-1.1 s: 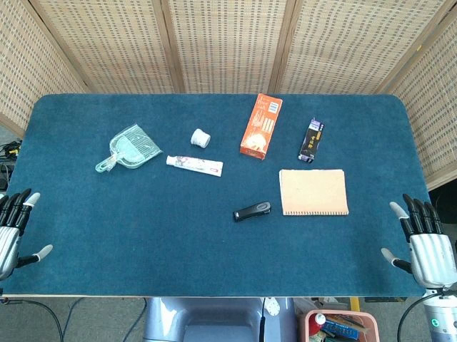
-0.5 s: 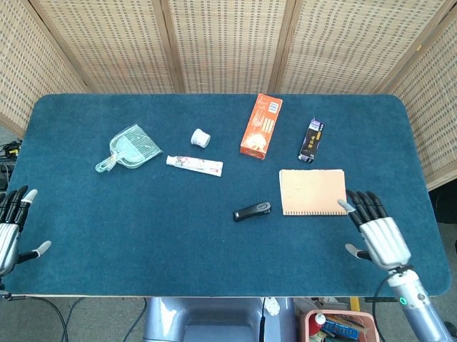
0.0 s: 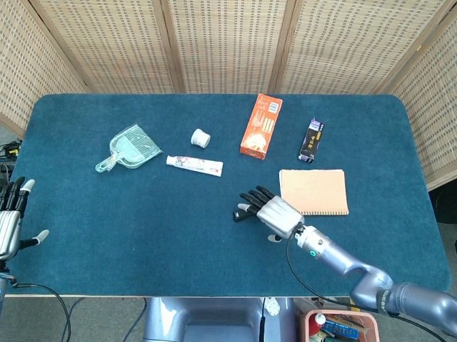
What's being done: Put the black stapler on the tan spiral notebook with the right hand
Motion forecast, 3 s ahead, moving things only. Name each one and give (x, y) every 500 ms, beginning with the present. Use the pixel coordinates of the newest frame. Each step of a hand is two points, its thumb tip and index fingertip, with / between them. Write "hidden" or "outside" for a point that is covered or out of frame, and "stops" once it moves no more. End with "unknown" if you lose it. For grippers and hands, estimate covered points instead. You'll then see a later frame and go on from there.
black stapler: (252, 212) (252, 212) (252, 211) (274, 199) (302, 191) (310, 195) (310, 195)
right robot hand: (269, 238)/(239, 205) (260, 229)/(237, 205) (254, 221)/(239, 203) (276, 207)/(263, 188) (304, 198)/(292, 178) (316, 204)/(297, 177) (322, 207)/(296, 168)

